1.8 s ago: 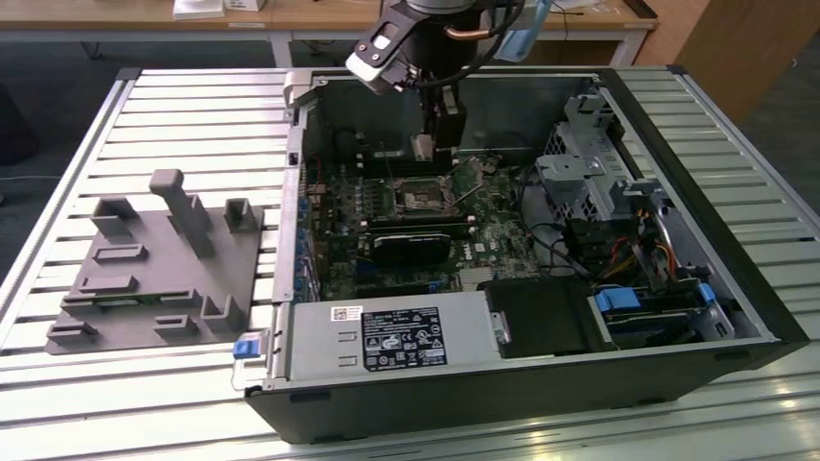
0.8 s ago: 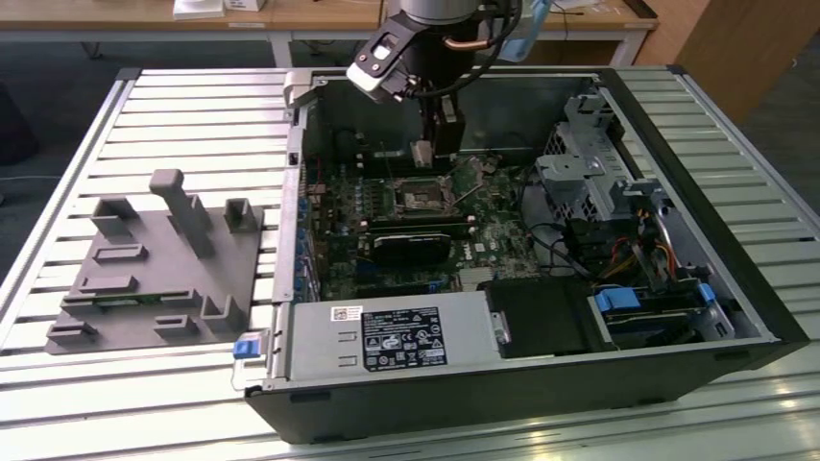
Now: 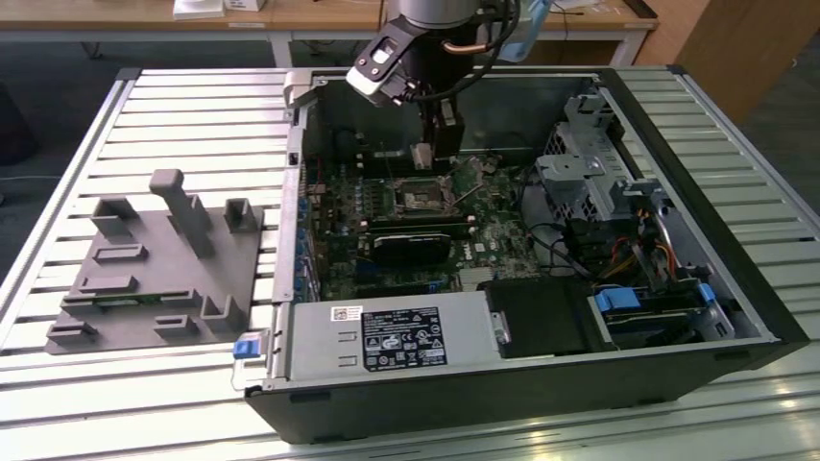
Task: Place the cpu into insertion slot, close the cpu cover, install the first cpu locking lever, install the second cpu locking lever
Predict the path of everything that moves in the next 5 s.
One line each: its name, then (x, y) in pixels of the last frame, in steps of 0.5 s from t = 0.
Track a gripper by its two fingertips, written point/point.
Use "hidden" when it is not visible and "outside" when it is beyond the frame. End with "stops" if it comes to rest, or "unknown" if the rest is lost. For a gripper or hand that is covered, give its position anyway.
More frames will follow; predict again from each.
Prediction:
silver square CPU: (427, 156) (426, 159) (426, 161) (425, 164) (424, 167) (424, 169) (423, 172) (422, 175) (421, 178) stops
gripper: (438, 179)/(431, 155) (437, 183)/(431, 159) (436, 185)/(429, 161) (434, 185)/(428, 162) (433, 187)/(427, 164) (432, 190)/(426, 167) (432, 192)/(426, 169) (429, 195)/(423, 173) (428, 198)/(423, 175) (428, 201)/(422, 179) (427, 204)/(421, 182)

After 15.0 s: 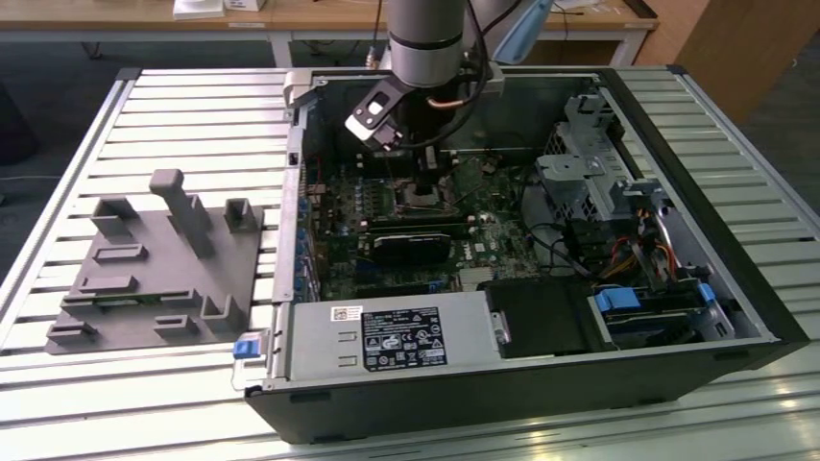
gripper: (423, 202)/(420, 187) (422, 196)/(421, 192) (422, 194)/(422, 194) (422, 194)/(422, 194) (422, 194)/(422, 194) (422, 193)/(422, 193) (422, 191)/(422, 191) (422, 188)/(422, 188) (423, 184)/(423, 184) (423, 179)/(423, 179) (424, 172)/(424, 171)

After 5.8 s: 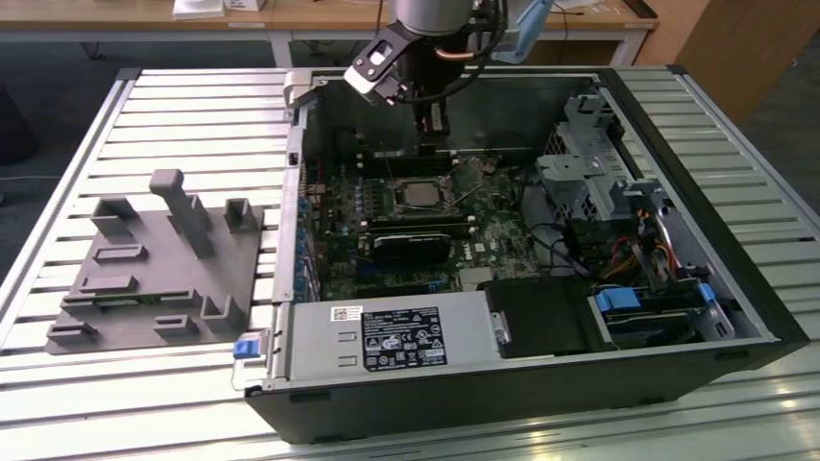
gripper: (424, 162)/(424, 162) (425, 163)/(424, 162) (425, 164)/(425, 164) (427, 164)/(426, 164) (433, 164)/(433, 164) (442, 164)/(442, 164) (451, 164)/(451, 164) (458, 164)/(458, 164) (466, 164)/(466, 163) stops

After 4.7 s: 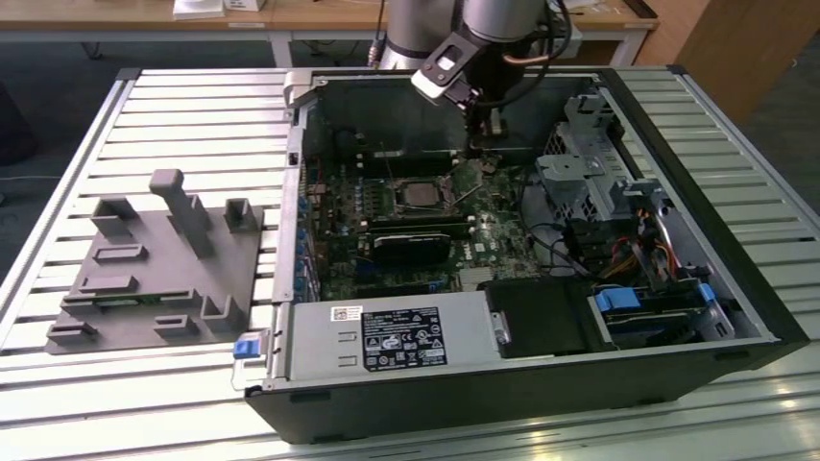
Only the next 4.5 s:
gripper: (470, 165)/(470, 164) (473, 166)/(473, 166) (476, 167)/(475, 167) (478, 169)/(478, 169) (480, 169)/(480, 169) (485, 170)/(484, 169) (487, 170)/(487, 169) stops

